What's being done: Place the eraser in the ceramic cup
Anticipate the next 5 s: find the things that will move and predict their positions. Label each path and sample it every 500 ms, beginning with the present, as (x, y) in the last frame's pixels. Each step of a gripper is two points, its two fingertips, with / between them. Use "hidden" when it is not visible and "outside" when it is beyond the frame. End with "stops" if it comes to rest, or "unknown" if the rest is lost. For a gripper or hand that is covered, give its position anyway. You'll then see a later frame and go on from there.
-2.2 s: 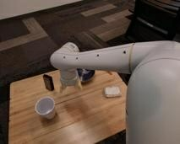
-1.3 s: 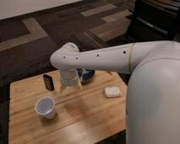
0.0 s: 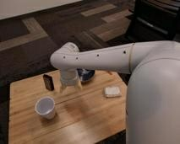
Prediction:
robot's right gripper: (63, 96)/(80, 93) (63, 96)/(80, 93) (63, 96)/(80, 93) (63, 96)/(80, 93) (62, 95)/(79, 92) (55, 92)/(72, 87) (53, 89)/(68, 81) (46, 90)/(59, 79) (46, 90)/(58, 78) (47, 88)/(58, 77) (45, 89)/(54, 77)

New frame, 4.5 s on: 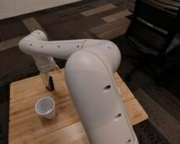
black eraser: (49, 83) (49, 83) (49, 83) (49, 83) (46, 82) (43, 81) (39, 80) (30, 83) (21, 86) (18, 92) (33, 97)
robot's right gripper: (47, 88)/(58, 77) (45, 89)/(54, 77) (45, 89)/(53, 77) (46, 87)/(50, 79) (47, 81)/(48, 80) (42, 79)/(42, 78) (36, 80)/(37, 79) (35, 81)/(36, 79) (13, 90)/(13, 89) (14, 94)/(14, 93) (32, 98)/(33, 96)

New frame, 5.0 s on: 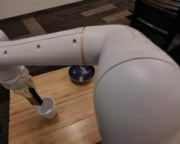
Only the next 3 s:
black eraser: (33, 97) (38, 99) (41, 101) (43, 103) (42, 104) stops
robot's right gripper: (32, 98)/(33, 96) (38, 99)/(39, 98) (40, 102)/(41, 101) (41, 103)/(42, 102) (39, 106)/(39, 104) (36, 113)/(42, 98) (34, 117)/(42, 94)

